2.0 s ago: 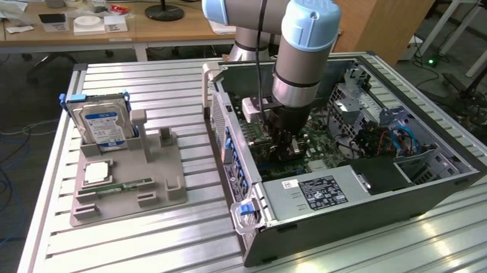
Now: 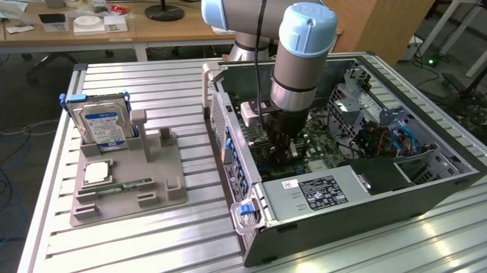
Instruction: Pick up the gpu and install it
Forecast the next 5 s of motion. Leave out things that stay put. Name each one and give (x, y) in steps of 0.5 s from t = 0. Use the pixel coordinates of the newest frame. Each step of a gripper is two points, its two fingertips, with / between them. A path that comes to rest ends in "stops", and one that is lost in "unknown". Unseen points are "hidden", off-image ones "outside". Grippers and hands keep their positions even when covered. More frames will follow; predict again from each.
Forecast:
gripper: (274, 159)/(277, 165) (274, 159)/(277, 165) (274, 156)/(278, 165) (275, 152)/(280, 163) (276, 148)/(282, 159) (278, 143)/(284, 154) (280, 138)/(285, 150) (280, 140)/(285, 148) (282, 144)/(282, 144) stops

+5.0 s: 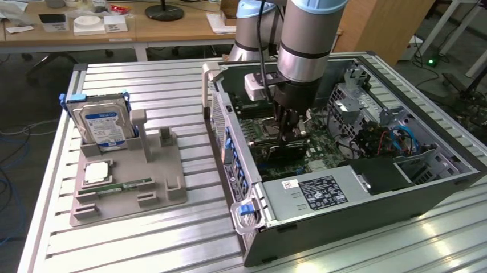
gripper: (282, 144)/(282, 144) (282, 144)/(282, 144) (281, 144)/(281, 144) (279, 144)/(279, 144) (280, 141)/(280, 141) (278, 141)/(278, 141) (272, 142)/(272, 142) (269, 141)/(269, 141) (269, 138)/(269, 138) (267, 136)/(267, 136) (260, 137)/(261, 137)

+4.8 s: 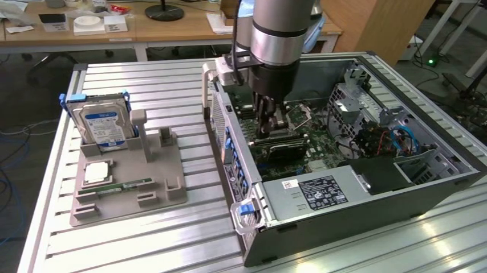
gripper: (263, 136)/(263, 137) (258, 136)/(258, 136) (253, 136)/(253, 136) (248, 137)/(248, 137) (248, 139)/(248, 139) (247, 140)/(247, 140) (246, 142)/(247, 142) (246, 144)/(246, 145) (250, 146)/(250, 146) (251, 148)/(251, 148) (251, 151)/(251, 151)

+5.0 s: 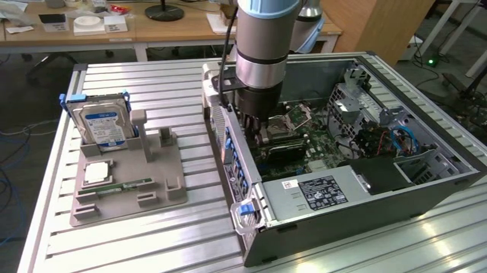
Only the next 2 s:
gripper: (251, 151)/(251, 151) (251, 150)/(251, 151) (252, 145)/(253, 145) (258, 144)/(258, 144) (267, 142)/(267, 143)

